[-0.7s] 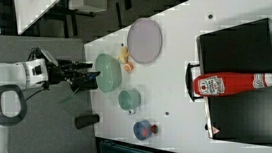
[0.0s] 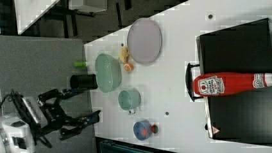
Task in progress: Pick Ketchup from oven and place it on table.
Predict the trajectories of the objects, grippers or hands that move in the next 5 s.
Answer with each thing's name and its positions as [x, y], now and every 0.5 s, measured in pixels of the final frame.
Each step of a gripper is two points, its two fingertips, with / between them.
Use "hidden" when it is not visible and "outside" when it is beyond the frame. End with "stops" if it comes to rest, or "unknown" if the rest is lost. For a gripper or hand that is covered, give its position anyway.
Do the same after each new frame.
red ketchup bottle: [232, 84] [232, 84] [232, 84] [233, 83] [234, 81] [236, 79] [218, 73] [172, 62] [133, 61] [127, 64] [149, 70]
black robot gripper: [85, 90]/[100, 112] [129, 82]/[142, 107] [174, 73]/[184, 103] [202, 69]/[209, 99] [209, 69]/[214, 96] [215, 70]/[219, 94] [200, 68]/[203, 91] [153, 65]/[160, 87] [123, 68]/[131, 83] [121, 72]/[129, 84] [144, 78]/[151, 88]

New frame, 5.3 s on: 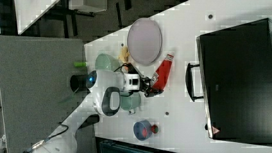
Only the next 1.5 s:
red ketchup bottle: [162, 74] [169, 79] stops
black robot gripper: [156, 81]/[163, 91] [151, 79]/[158, 93] [117, 70]/[125, 86] [83, 62]/[92, 79]

